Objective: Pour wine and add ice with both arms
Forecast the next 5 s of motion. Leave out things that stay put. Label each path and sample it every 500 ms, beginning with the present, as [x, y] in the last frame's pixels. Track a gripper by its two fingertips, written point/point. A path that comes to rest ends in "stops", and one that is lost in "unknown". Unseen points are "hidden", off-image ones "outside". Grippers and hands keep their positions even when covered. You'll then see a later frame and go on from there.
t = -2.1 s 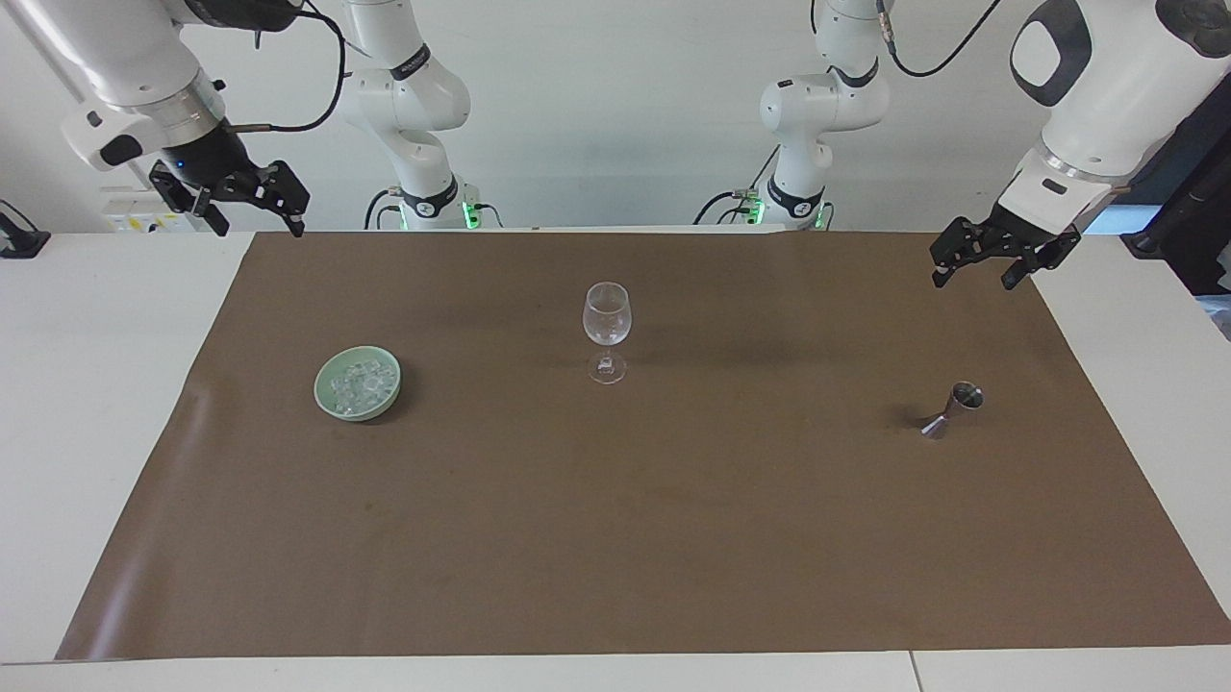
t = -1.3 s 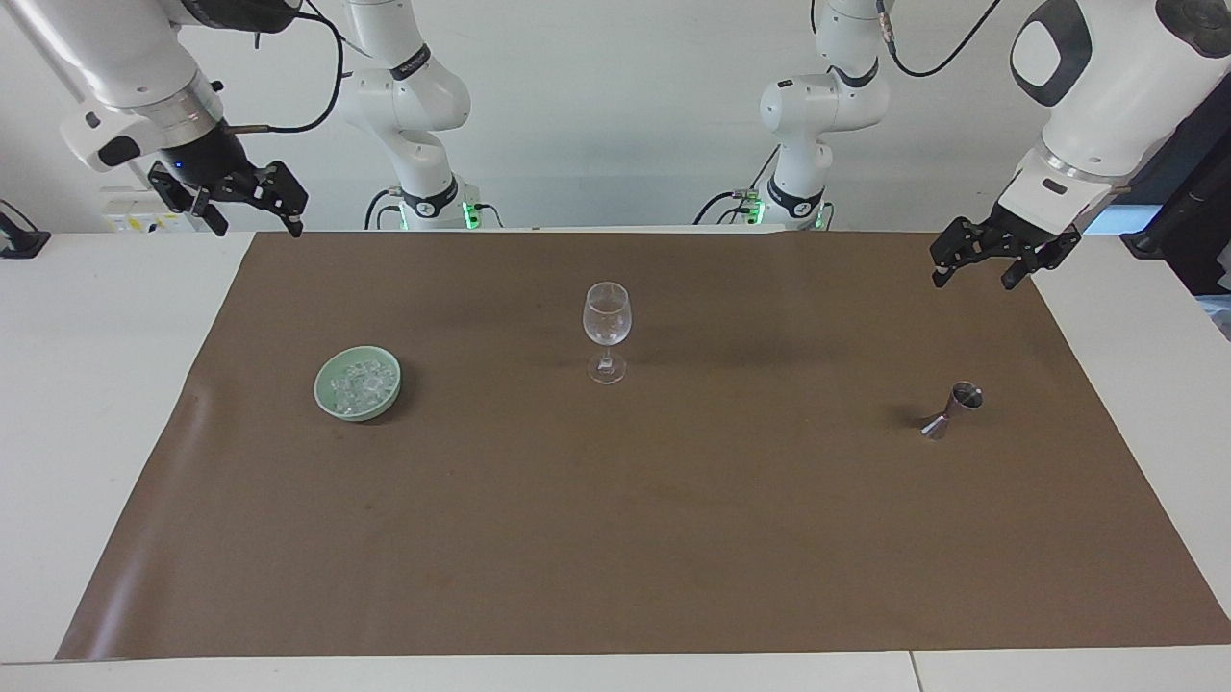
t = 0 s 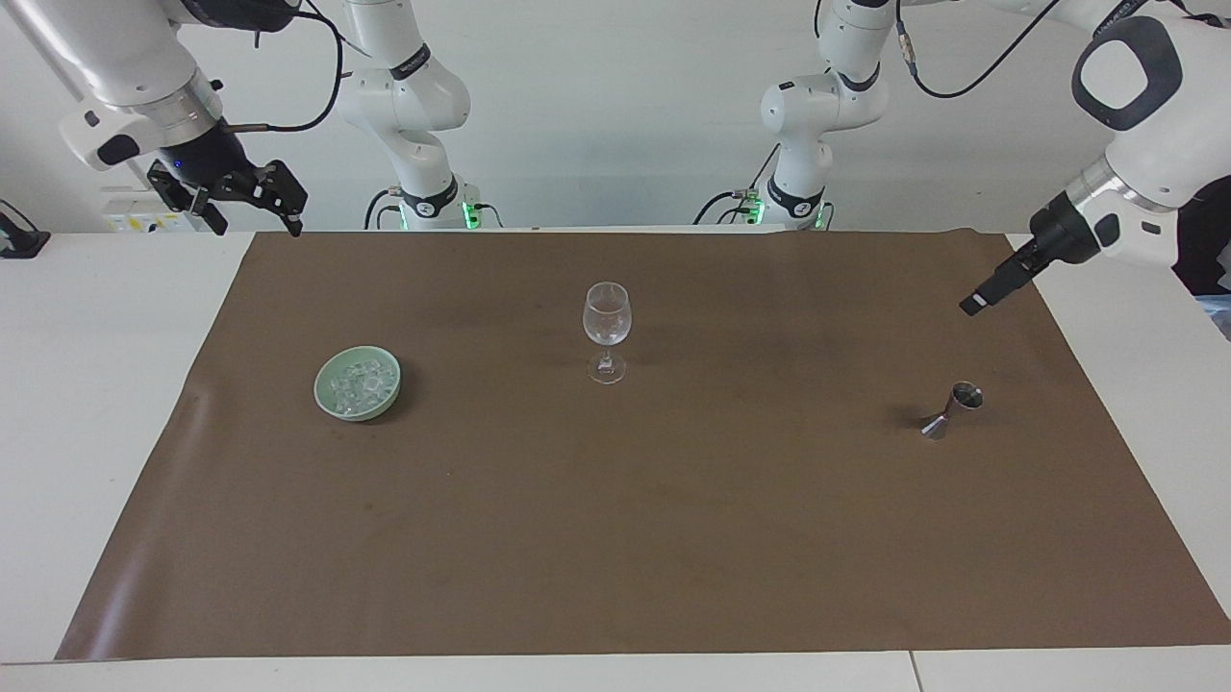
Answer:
metal jigger: [952, 409] [952, 409] [952, 409] [952, 409] [952, 409] [952, 409] [952, 409] [952, 409] [951, 409] [939, 390] [905, 350]
robot's left gripper: [971, 310]/[1000, 283] [1012, 375]/[994, 325] [1026, 413]/[998, 361] [1025, 433]/[996, 382] [994, 435]/[968, 387] [981, 430]/[949, 386] [966, 431]/[933, 387] [965, 434]/[934, 394] [959, 432]/[934, 400] [940, 412]/[933, 402] [901, 366]/[896, 355]

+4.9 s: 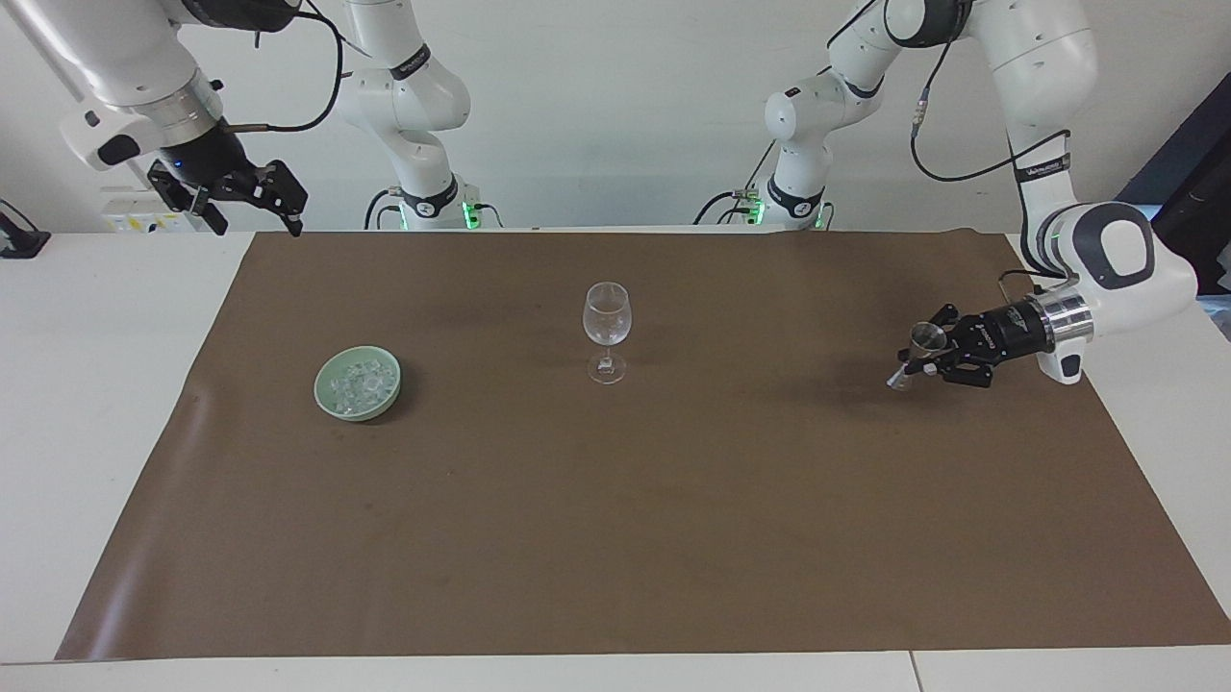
metal jigger: [916, 356] [811, 301] [720, 283] [664, 286] [654, 295] [656, 298] [656, 300] [654, 298] [652, 296] [652, 294] [663, 296]
robot's left gripper: [910, 371]/[905, 360] [803, 313]/[802, 302] [710, 295]/[711, 284] [660, 302]/[661, 291] [654, 311]/[654, 300] [656, 314]/[657, 304] [657, 315]/[659, 306] [652, 312]/[655, 304] [652, 309]/[656, 301] [654, 306]/[658, 299] [662, 309]/[664, 300]
robot's right gripper: [225, 230]/[295, 231] [225, 230]/[295, 231] [222, 229]/[292, 231] [225, 230]/[295, 231] [233, 243]/[303, 244] [261, 275]/[326, 275] [290, 305]/[350, 304] [306, 344]/[363, 344] [324, 372]/[374, 373] [352, 372]/[390, 375] [355, 373]/[384, 375]

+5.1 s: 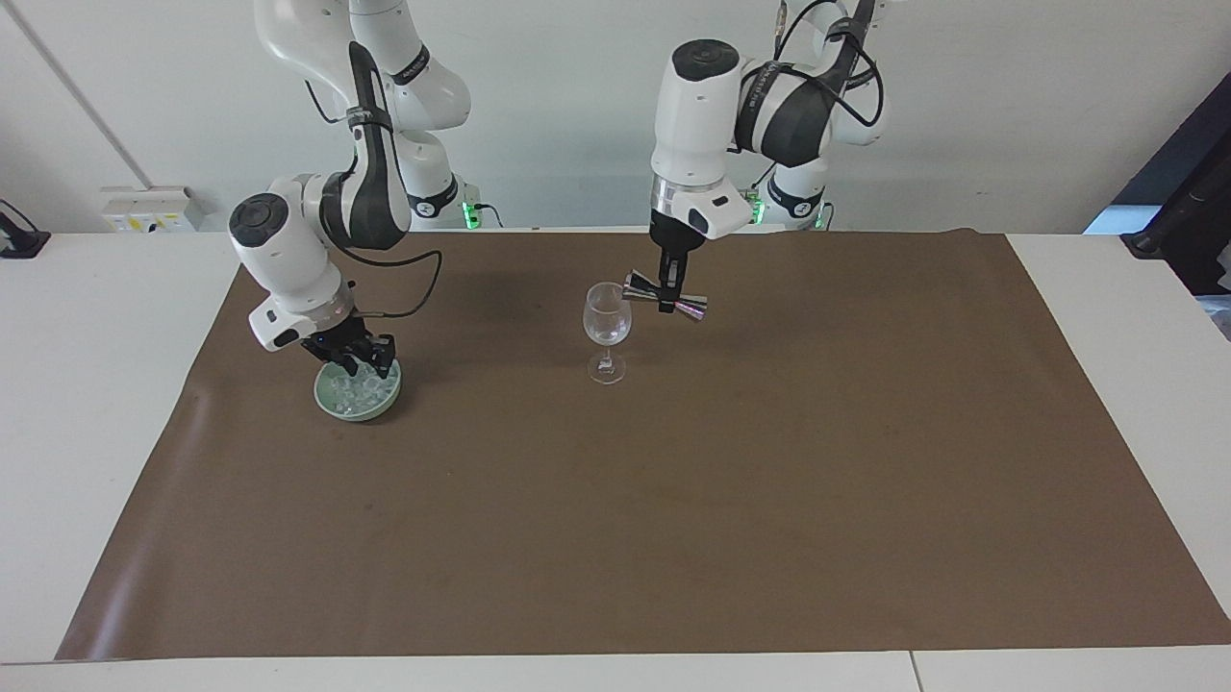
metal jigger: [665, 296] [729, 317] [804, 340] [883, 365] [930, 382] [924, 392] stops
clear ice cube: [367, 381] [367, 381] [367, 381] [367, 381] [367, 381] [378, 372] [421, 339] [561, 289] [617, 281] [610, 282] [609, 296]
robot's left gripper: [668, 311]/[668, 302] [726, 334]/[724, 323] [797, 355]/[793, 343] [887, 381]/[881, 370] [924, 398]/[917, 387] [920, 406]/[914, 395] [913, 407]/[907, 397] [920, 413]/[905, 390] [960, 412]/[936, 371] [1008, 394]/[996, 354] [971, 361]/[987, 325]
robot's right gripper: [355, 373]/[384, 375] [356, 376]/[382, 378] [358, 378]/[384, 381] [361, 379]/[381, 381] [365, 380]/[377, 381] [362, 378]/[375, 379] [392, 344]/[407, 345] [563, 285]/[578, 286] [613, 279]/[627, 280] stops

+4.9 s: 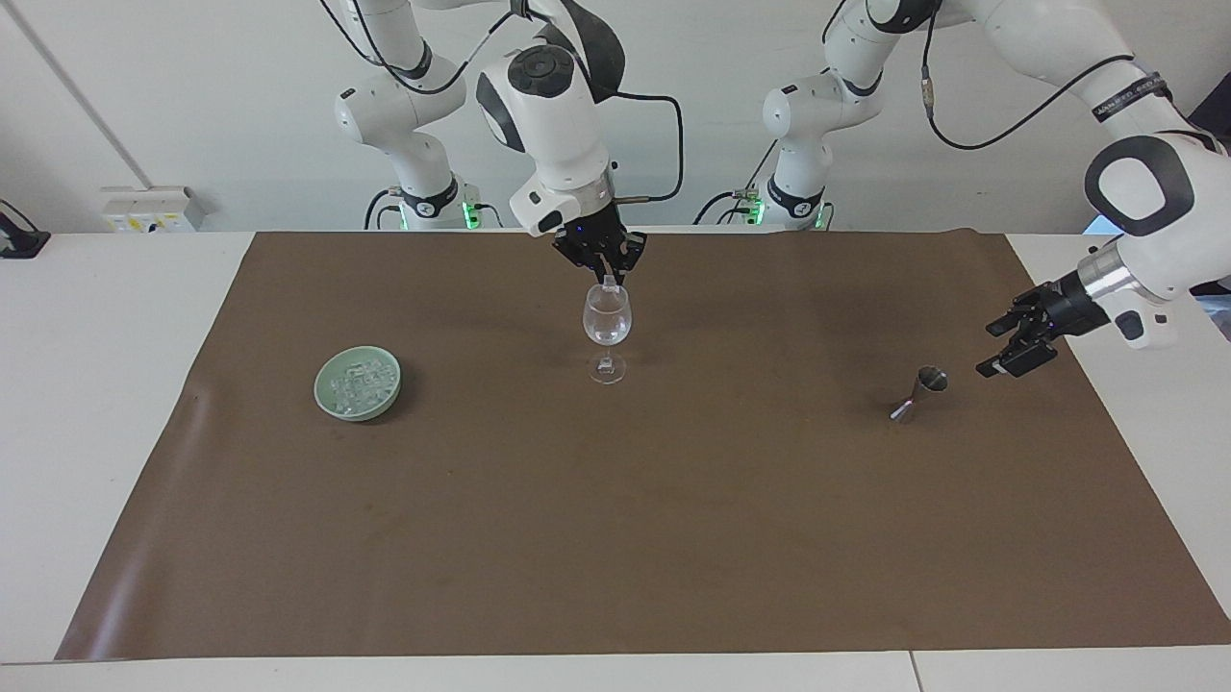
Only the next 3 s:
clear ice cube: [610, 284] [608, 331] stops
robot's left gripper: [985, 370]/[993, 333] [925, 320]/[968, 302] [907, 288]/[964, 285] [916, 269]/[978, 268] stops
robot's right gripper: [604, 281]/[620, 282] [593, 278]/[636, 282] [513, 278]/[566, 288] [369, 282]/[427, 289] [273, 276]/[333, 285] [215, 251]/[283, 255] [217, 239]/[286, 242]

